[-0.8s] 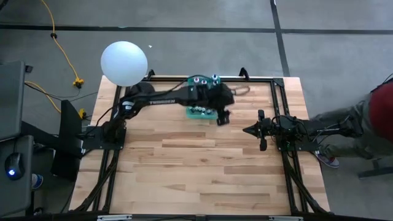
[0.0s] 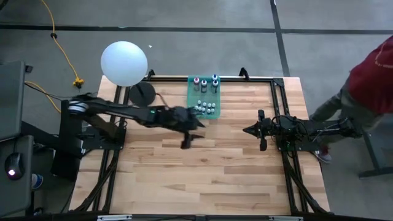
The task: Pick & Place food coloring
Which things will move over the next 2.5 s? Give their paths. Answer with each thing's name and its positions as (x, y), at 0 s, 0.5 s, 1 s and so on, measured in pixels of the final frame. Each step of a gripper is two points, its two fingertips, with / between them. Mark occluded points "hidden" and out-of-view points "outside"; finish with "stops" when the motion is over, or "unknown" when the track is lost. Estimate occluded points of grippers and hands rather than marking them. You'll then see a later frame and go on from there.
robot's left gripper: (206, 128)/(205, 138) (178, 116)/(178, 126) (163, 122)/(161, 131) (157, 117)/(155, 125) (154, 115)/(153, 123) (156, 118)/(156, 126)

